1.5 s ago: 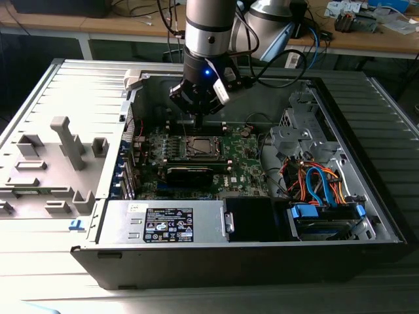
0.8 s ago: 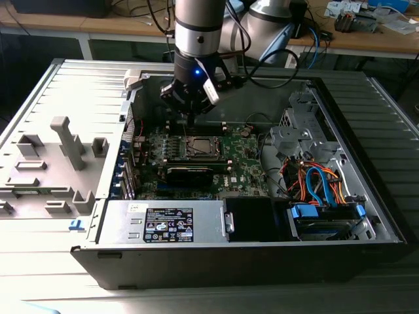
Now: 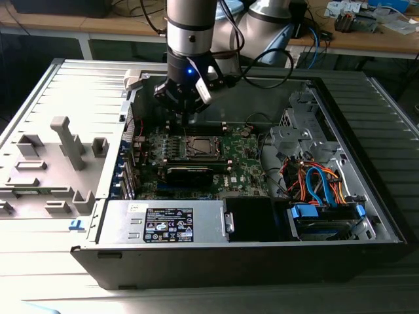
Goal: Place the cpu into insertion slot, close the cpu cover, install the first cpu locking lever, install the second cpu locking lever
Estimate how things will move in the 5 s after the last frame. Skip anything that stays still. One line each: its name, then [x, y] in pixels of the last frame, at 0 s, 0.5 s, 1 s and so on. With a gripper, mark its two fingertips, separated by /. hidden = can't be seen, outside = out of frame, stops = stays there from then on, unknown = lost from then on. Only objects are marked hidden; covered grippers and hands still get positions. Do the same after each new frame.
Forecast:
gripper: [186, 126]/[185, 126] [182, 124]/[182, 124] [180, 123]/[180, 123] [177, 122]/[176, 122] [177, 121]/[176, 121] [177, 117]/[176, 117] [177, 118]/[176, 118] [177, 118]/[177, 118] stops

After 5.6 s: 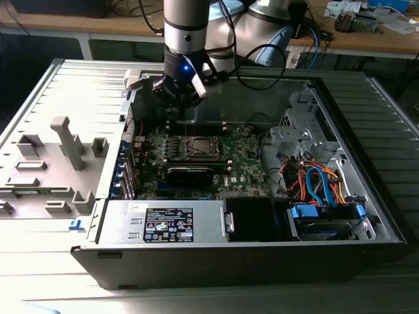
first metal CPU locking lever: [185, 127] [186, 127] [187, 127] [191, 127] [197, 129] stops
gripper: [182, 118]/[181, 118] [183, 119]/[183, 119] [184, 119]/[184, 119] [185, 119]/[185, 119] [186, 119]/[186, 119] [187, 120]/[187, 120] [188, 121]/[187, 121] [188, 122]/[188, 122] [189, 124]/[189, 124] stops

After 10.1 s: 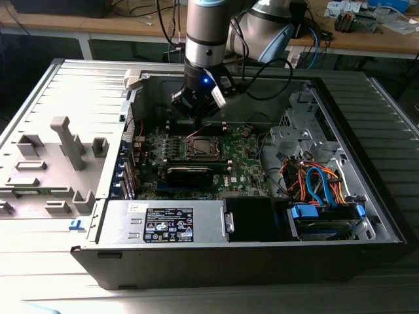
gripper: [197, 128]/[197, 128] [197, 127]/[197, 127] [196, 129]/[196, 129] [196, 130]/[196, 130] [196, 131]/[196, 131] [198, 132]/[198, 132] [200, 133]/[200, 133] [202, 134]/[202, 134] [205, 135]/[204, 135] stops

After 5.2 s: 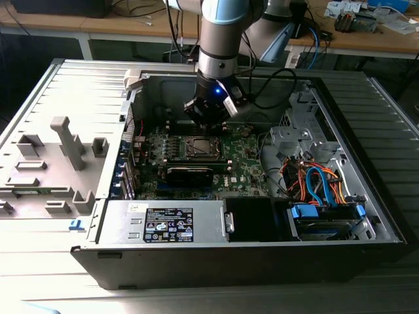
gripper: [207, 135]/[207, 135] [208, 129]/[207, 129] [208, 132]/[208, 132] [208, 136]/[208, 136] [208, 138]/[208, 138] [209, 136]/[208, 136] [209, 136]/[208, 136] [209, 136]/[208, 136] [209, 137]/[208, 137] [209, 142]/[209, 142] [210, 147]/[210, 147]

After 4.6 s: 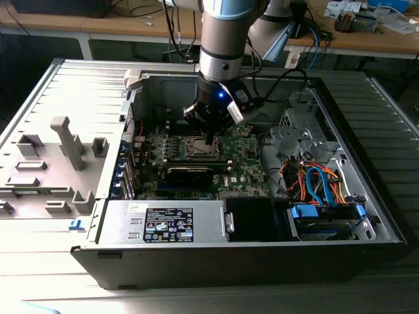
gripper: [209, 142]/[209, 143] [210, 148]/[210, 148] [209, 151]/[209, 152] [207, 152]/[206, 152] [202, 154]/[202, 154] [198, 156]/[198, 156] [191, 158]/[191, 158] [187, 159]/[187, 159] stops

